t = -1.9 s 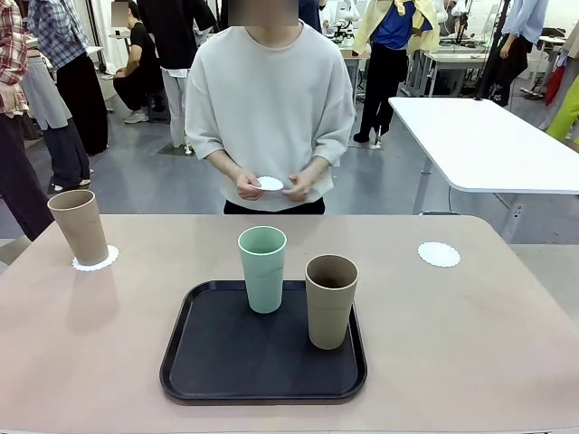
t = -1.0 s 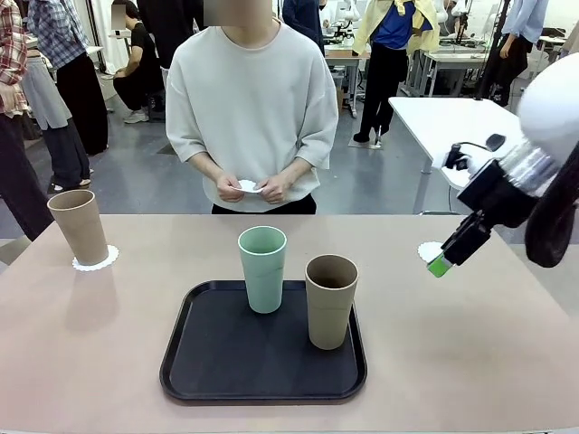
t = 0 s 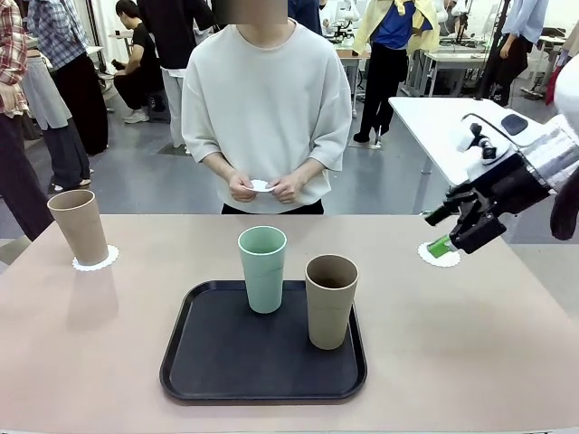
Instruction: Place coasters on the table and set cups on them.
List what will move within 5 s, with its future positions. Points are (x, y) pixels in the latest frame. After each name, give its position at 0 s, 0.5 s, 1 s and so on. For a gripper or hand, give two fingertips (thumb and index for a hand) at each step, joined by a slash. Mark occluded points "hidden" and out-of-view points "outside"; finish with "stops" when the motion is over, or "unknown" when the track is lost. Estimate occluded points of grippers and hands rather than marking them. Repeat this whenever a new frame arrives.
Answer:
brown cup: (330, 300) (330, 300) (330, 300) (330, 300) (330, 300) (330, 300) (330, 300) (330, 300) (329, 300) (326, 298) (336, 274)
robot's right gripper: (430, 224)/(432, 252) (406, 241)/(420, 271) (409, 243)/(424, 273) (390, 251)/(401, 286) (369, 277)/(381, 310) (359, 288)/(373, 321) (346, 294)/(360, 325) (336, 298)/(351, 329) (323, 299)/(337, 330) (313, 305)/(321, 326) (313, 297)/(323, 325)

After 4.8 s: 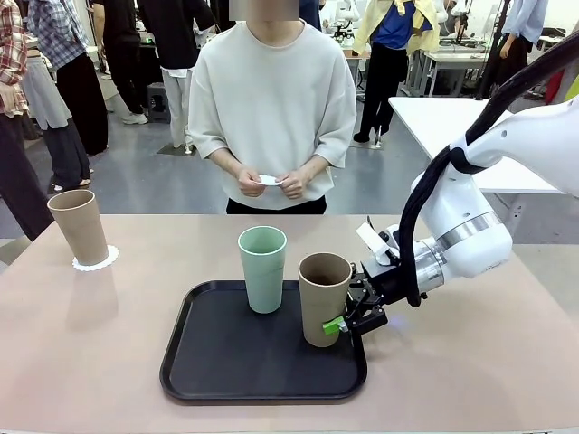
brown cup: (324, 297) (354, 238) (375, 197) (384, 187) (432, 159) (497, 125) (496, 134) (482, 170) (460, 200) (458, 214) (453, 219)
robot's right gripper: (312, 312)/(316, 320) (326, 261)/(339, 288) (357, 198)/(372, 221) (358, 203)/(371, 223) (424, 167)/(433, 187) (482, 131)/(487, 144) (483, 134)/(488, 148) (469, 176)/(474, 189) (449, 205)/(455, 218) (445, 221)/(453, 235) (437, 227)/(446, 241)

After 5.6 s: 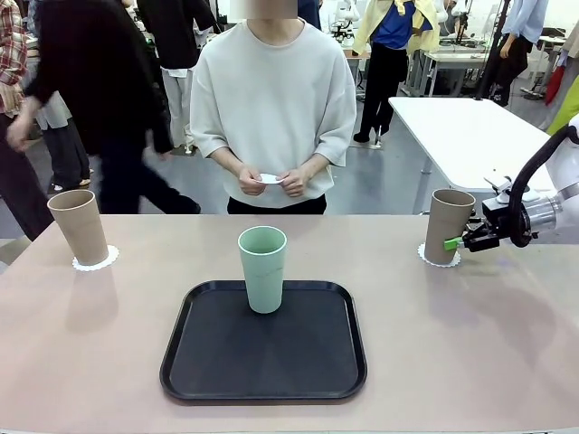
robot's right gripper: (435, 231)/(444, 245) (439, 230)/(449, 246) (451, 229)/(461, 246) (476, 224)/(484, 240) (506, 215)/(519, 239) (485, 204)/(503, 232) (490, 205)/(508, 232) (488, 205)/(506, 232) (507, 179)/(497, 206) (552, 198)/(524, 228) (560, 239)/(534, 247)

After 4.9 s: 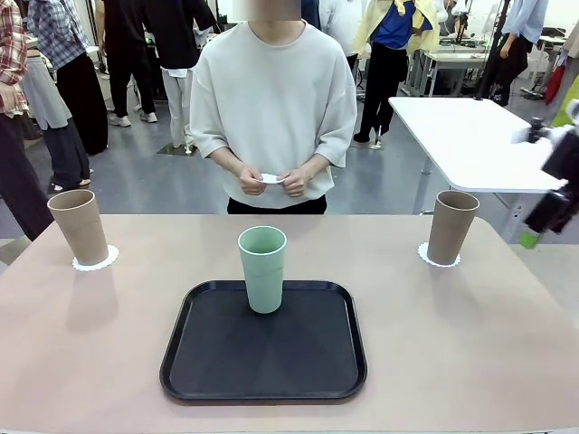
white scalloped coaster: (270, 179) (271, 179) (271, 179) (269, 180) (267, 192) (265, 210) hidden (268, 247) stops
hand on the right: (278, 178)/(282, 183) (278, 178)/(282, 183) (278, 178)/(282, 183) (275, 179)/(278, 185) (273, 191)/(276, 197) (273, 220)/(279, 226) (271, 222)/(276, 228) (259, 187)/(257, 195) (248, 184)/(242, 201) (248, 184)/(244, 202) (258, 183)/(253, 201)
robot's right gripper: (550, 225)/(522, 241) outside outside outside stops

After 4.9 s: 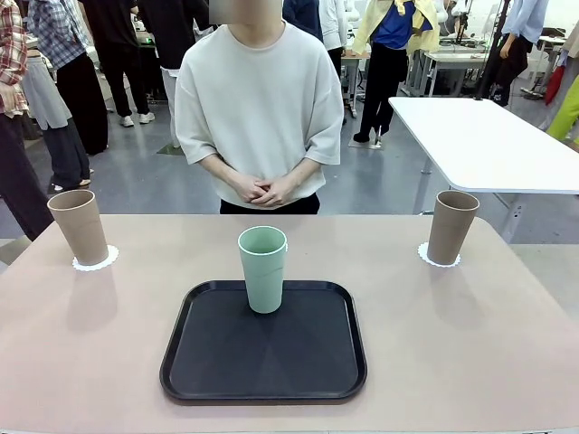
hand on the left: (269, 184)/(268, 194) (274, 182)/(273, 194) (276, 184)/(278, 197) (274, 188)/(282, 205) (273, 189)/(291, 210) (272, 192)/(289, 211) (271, 193)/(287, 212) stops
hand on the right: (257, 184)/(252, 202) (261, 179)/(255, 197) (265, 179)/(257, 197) (267, 185)/(256, 205) (268, 186)/(257, 204) (266, 189)/(255, 208) stops
robot's left gripper: outside (56, 149)/(45, 142) (132, 229)/(121, 207) (137, 234)/(126, 213) (172, 240)/(169, 217) (204, 265)/(215, 241) (196, 272)/(216, 249) (193, 271)/(213, 248) (205, 274)/(221, 247) (226, 285)/(238, 257) (241, 290)/(250, 262)

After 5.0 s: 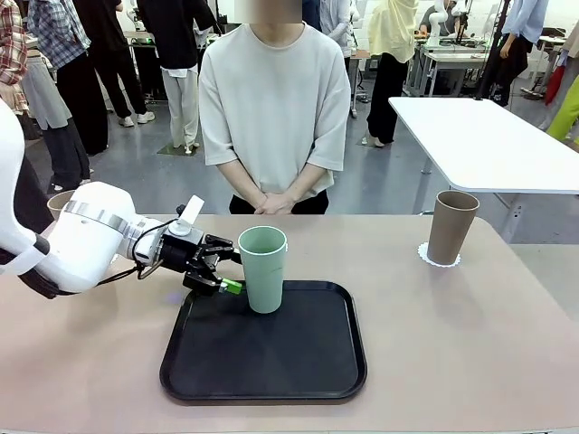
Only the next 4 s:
mint green cup: (263, 268) (263, 268) (263, 268) (263, 268) (265, 268) (263, 250) (258, 203) (257, 182) (265, 176)
robot's left gripper: (241, 290)/(250, 262) (247, 294)/(256, 267) (253, 297)/(262, 269) (262, 303)/(273, 273) (278, 291)/(280, 287) (269, 295)/(279, 271) (263, 221)/(275, 202) (261, 217)/(273, 199) (270, 205)/(277, 189)

